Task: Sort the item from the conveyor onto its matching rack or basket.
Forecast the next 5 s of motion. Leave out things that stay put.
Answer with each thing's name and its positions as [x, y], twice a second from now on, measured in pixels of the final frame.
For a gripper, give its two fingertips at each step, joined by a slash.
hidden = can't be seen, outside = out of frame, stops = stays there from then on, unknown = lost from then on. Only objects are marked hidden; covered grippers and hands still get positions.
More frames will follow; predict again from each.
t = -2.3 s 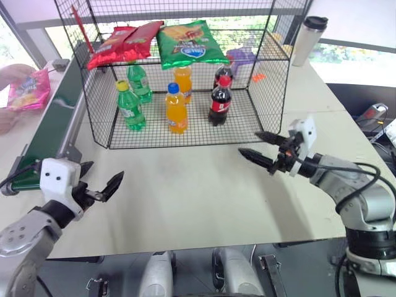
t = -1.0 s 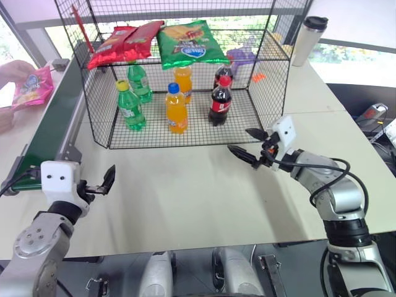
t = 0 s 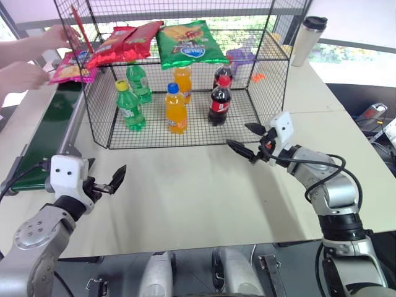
pink chip bag: [75, 67] [66, 85] [56, 106] [46, 132] [39, 151] [38, 154] [37, 153] [36, 152] [37, 152] [38, 150] [39, 148]
left gripper: [95, 158]/[126, 165] [76, 161]/[112, 165] outside outside [18, 169]/[14, 186] [30, 162]/[25, 180] [28, 164]/[23, 181] [27, 166]/[21, 182] [9, 180]/[11, 194] [4, 164]/[14, 182] [12, 152]/[20, 171]
right gripper: [226, 141]/[244, 124] [224, 139]/[241, 122] [204, 135]/[217, 115] [196, 147]/[204, 122] [198, 158]/[205, 131] [198, 155]/[206, 129] [198, 155]/[207, 129] stops

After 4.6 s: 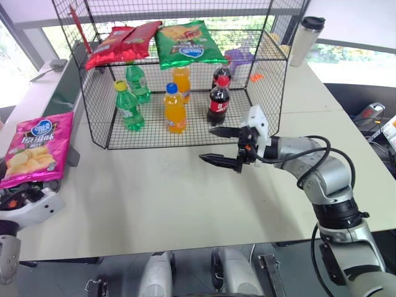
pink chip bag: [38, 149] [39, 148] [39, 140] [35, 110] [32, 90] [76, 68] [117, 59] [140, 70] [174, 67] [197, 52] [221, 36]
left gripper: [4, 158]/[15, 178] [14, 150]/[22, 169] [30, 158]/[32, 163] [22, 116]/[26, 121] outside outside [67, 67]/[63, 61] [86, 73]/[78, 64] [87, 79]/[65, 59] [114, 89]/[93, 73] [142, 100]/[121, 87]
right gripper: [199, 156]/[209, 131] [198, 155]/[209, 131] [197, 153]/[209, 129] [197, 153]/[209, 129] [196, 140]/[206, 119] [185, 119]/[192, 96] [172, 100]/[180, 81] [169, 87]/[176, 81] [193, 79]/[198, 76] [211, 61]/[214, 57] [228, 44]/[230, 39]

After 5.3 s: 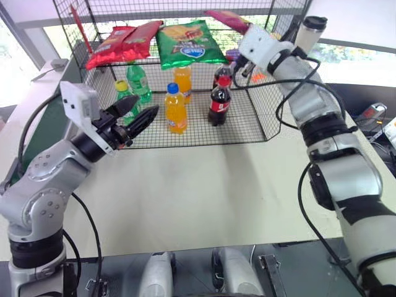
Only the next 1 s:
pink chip bag: [235, 27] [232, 32] [236, 39]
left gripper: [158, 106]/[138, 95] [163, 111]/[142, 101] [162, 114]/[141, 104]
right gripper: [238, 33]/[240, 28] [222, 48]/[233, 32] [226, 59]/[240, 38]

